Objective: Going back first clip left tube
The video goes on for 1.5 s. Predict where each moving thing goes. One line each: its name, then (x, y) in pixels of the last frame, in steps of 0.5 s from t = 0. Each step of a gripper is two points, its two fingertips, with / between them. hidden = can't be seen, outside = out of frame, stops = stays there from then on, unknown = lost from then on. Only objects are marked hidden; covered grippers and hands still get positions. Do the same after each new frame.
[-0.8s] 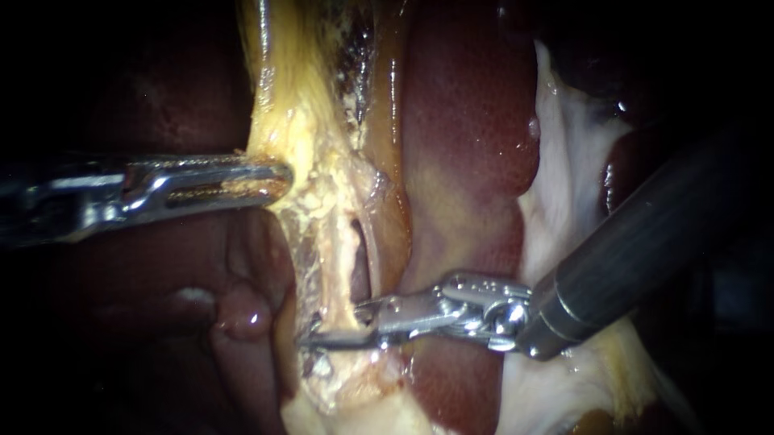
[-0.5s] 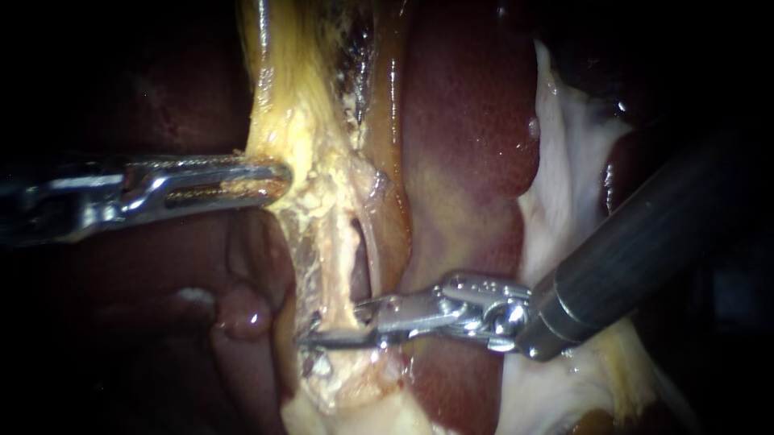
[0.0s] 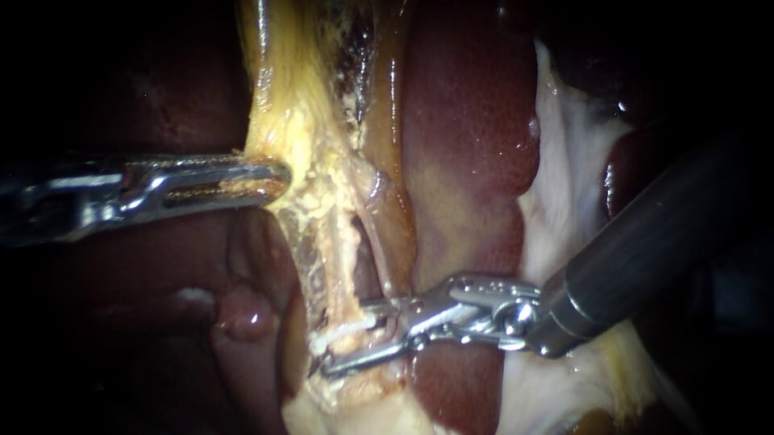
yellow gallbladder with ducts: (327, 162) (332, 160) (338, 159) (343, 157)
left gripper: (288, 169)/(287, 191) (297, 166)/(295, 188) (306, 164)/(304, 184) (314, 161)/(312, 181)
right gripper: (318, 323)/(323, 371) (361, 284)/(367, 344) (404, 245)/(411, 318) (446, 207)/(455, 291)

